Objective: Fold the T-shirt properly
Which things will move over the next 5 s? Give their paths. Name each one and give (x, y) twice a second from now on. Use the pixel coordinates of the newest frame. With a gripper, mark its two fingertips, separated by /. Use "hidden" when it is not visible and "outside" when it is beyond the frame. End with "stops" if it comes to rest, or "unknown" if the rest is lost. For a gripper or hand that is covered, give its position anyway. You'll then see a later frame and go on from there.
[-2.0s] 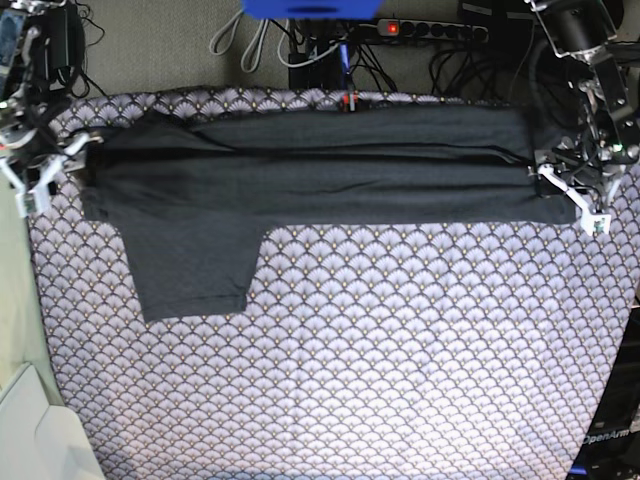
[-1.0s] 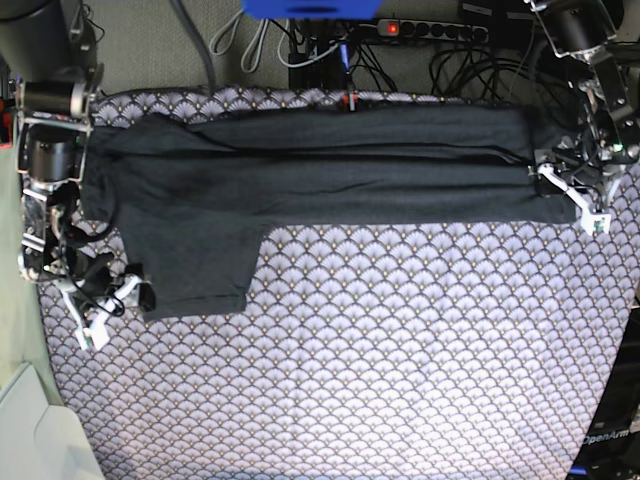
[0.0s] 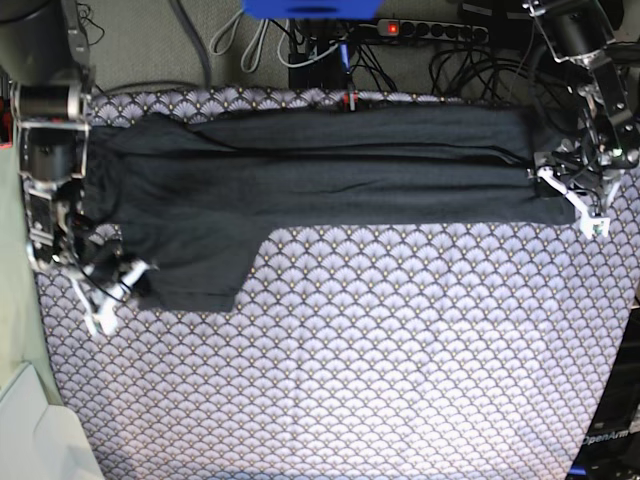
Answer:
dark grey T-shirt: (305, 181) (315, 173) (322, 168) (323, 167) (324, 165) (326, 164) (326, 164) (320, 166) (288, 167) (277, 167) (267, 167)
robot's left gripper: (573, 187)/(540, 189) (572, 187)/(539, 190) (572, 187)/(539, 189) (573, 184)/(540, 187) (576, 184)/(542, 186) (577, 175)/(544, 178) (554, 178)/(548, 178) (543, 199)/(537, 199) (433, 223)/(427, 224) (318, 193)/(312, 194) (311, 205)/(305, 205)
robot's right gripper: (150, 290)/(149, 290) (111, 264)/(110, 265) (113, 195)/(111, 196) (108, 169)/(106, 170) (125, 152)/(104, 155) (126, 159)/(104, 162) stops

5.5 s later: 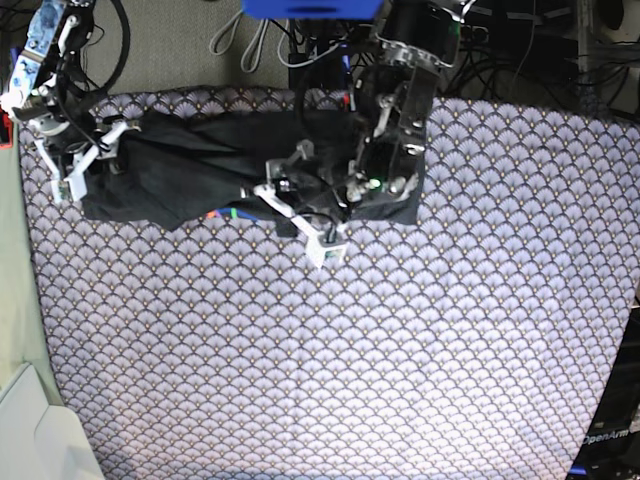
robot's left gripper: (287, 193)/(268, 196) (284, 204)/(265, 208) (309, 203)/(289, 205) (273, 202)/(250, 198) (349, 206)/(327, 207) (345, 177)/(343, 177) (275, 146)/(273, 146) (416, 181)/(414, 182) (465, 193)/(463, 193) (459, 187)/(457, 188) (460, 180)/(458, 180)
robot's right gripper: (125, 164)/(103, 167) (129, 164)/(107, 167) (130, 164)/(107, 167) (135, 163)/(113, 167) (135, 163)/(113, 167) (135, 163)/(113, 167) (134, 163)/(112, 167) (127, 163)/(94, 169) (104, 170)/(70, 174) (108, 170)/(58, 176) (118, 171)/(71, 171)

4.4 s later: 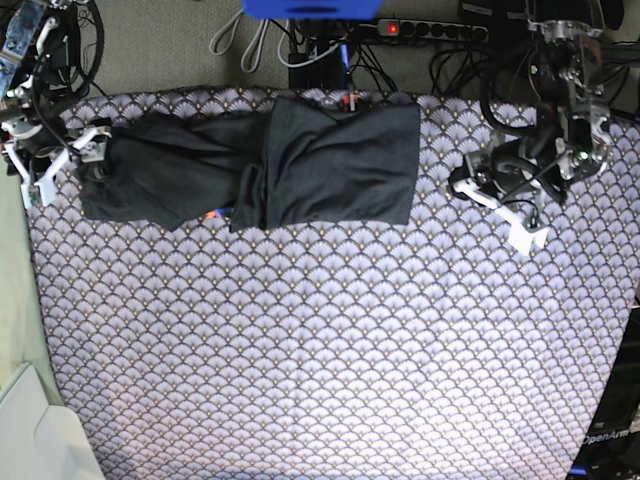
robot's left gripper: (458, 191)/(457, 191) (460, 180)/(458, 181) stops
robot's right gripper: (106, 170)/(57, 176) (119, 170)/(72, 170) (118, 170)/(71, 170) (123, 173)/(78, 173) (131, 170)/(84, 176) (140, 158)/(92, 168) (133, 164)/(101, 170) (124, 176)/(105, 180) (122, 177)/(113, 179) (121, 177)/(113, 179) (112, 176)/(102, 180)

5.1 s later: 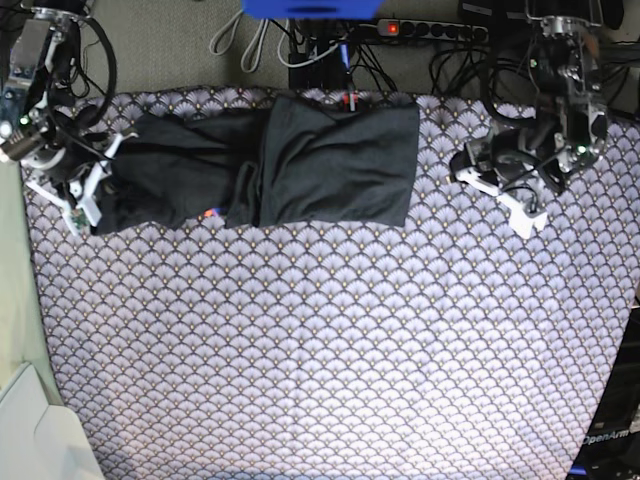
dark grey T-shirt: (260, 167) (290, 165) stops
robot's left gripper: (459, 175)/(458, 175) (552, 160)/(551, 161) (578, 141)/(577, 142) (587, 134)/(586, 135) (584, 150)/(583, 151) (585, 156)/(584, 157) (591, 166)/(590, 167) (603, 179)/(602, 180) (611, 194)/(610, 195) stops
robot's right gripper: (115, 181)/(105, 186) (190, 189)/(179, 196) (293, 209)/(283, 218) (300, 218)/(288, 226) (288, 215)/(277, 222) (263, 212)/(249, 216) (282, 203)/(262, 206) (298, 197)/(261, 207) (282, 193)/(244, 204) (282, 178)/(246, 189) (273, 177)/(237, 187)

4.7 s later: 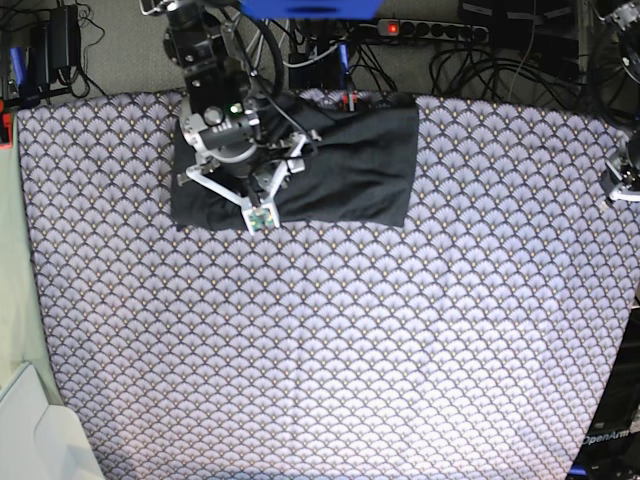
dark grey T-shirt: (294, 163) (293, 164) (291, 165) (290, 165) (291, 164) (291, 164) (290, 165) (290, 165) (291, 165) (303, 168) (316, 168)
robot's left gripper: (611, 192)/(611, 193) (611, 192)/(610, 193) (611, 191)/(610, 193) (611, 191)/(610, 192) (611, 192)/(610, 193) (611, 193)/(610, 194) (611, 193)/(610, 194) (611, 194)/(610, 195) (611, 191)/(610, 192) outside outside
robot's right gripper: (281, 177)/(245, 188) (257, 182)/(233, 187) (246, 186)/(239, 188) (242, 192)/(234, 193) (254, 182)/(246, 185) (259, 181)/(237, 188) (247, 182)/(229, 188) (247, 191)/(228, 196) (244, 193)/(237, 195) (305, 201)/(299, 204) (355, 193)/(349, 197)

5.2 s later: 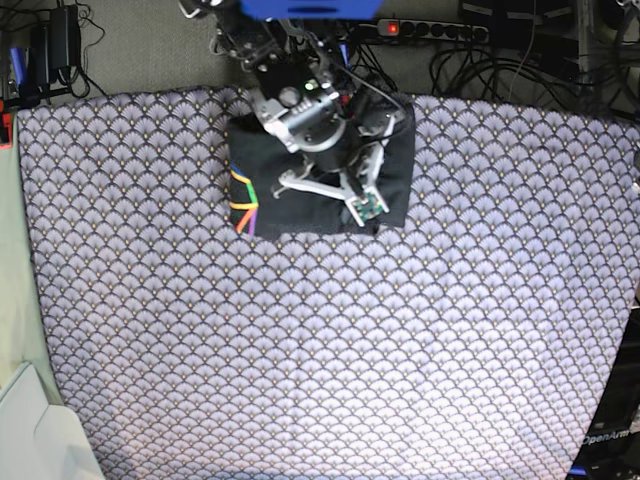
dark grey T-shirt: (319, 167) (328, 164) stops
robot's left gripper: outside outside outside outside outside outside (629, 163)/(628, 165) (629, 164)/(629, 165) (608, 170)/(595, 195) (479, 183)/(466, 222) (445, 171)/(412, 203)
robot's right gripper: (369, 184)/(363, 188) (397, 168)/(391, 171) (401, 176)/(395, 180) (412, 164)/(406, 168) (427, 172)/(404, 187) (341, 228)/(314, 242) (304, 187)/(278, 198) (302, 175)/(277, 185) (251, 228)/(223, 235) (193, 241)/(165, 245) (188, 240)/(160, 244)

